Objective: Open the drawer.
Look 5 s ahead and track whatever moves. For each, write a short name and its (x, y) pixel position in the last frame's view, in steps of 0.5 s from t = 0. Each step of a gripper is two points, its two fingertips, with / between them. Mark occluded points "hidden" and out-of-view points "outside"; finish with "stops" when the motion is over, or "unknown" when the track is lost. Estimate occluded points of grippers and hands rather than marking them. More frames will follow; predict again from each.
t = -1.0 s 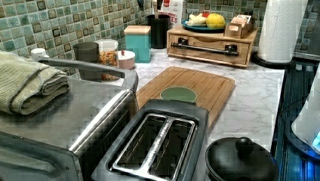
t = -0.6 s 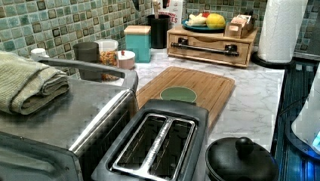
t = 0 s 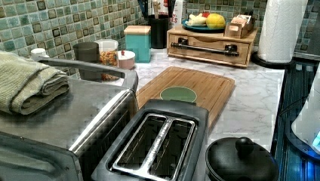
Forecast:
black robot gripper: (146, 21)/(150, 14) (167, 34)/(171, 23) (174, 27)/(186, 19) (183, 30)/(191, 22) (190, 41)/(194, 33) (193, 48)/(199, 40) (191, 49)/(198, 41) (193, 49)/(200, 40) (195, 51)/(202, 43) (197, 61)/(203, 51) (193, 64)/(202, 55)

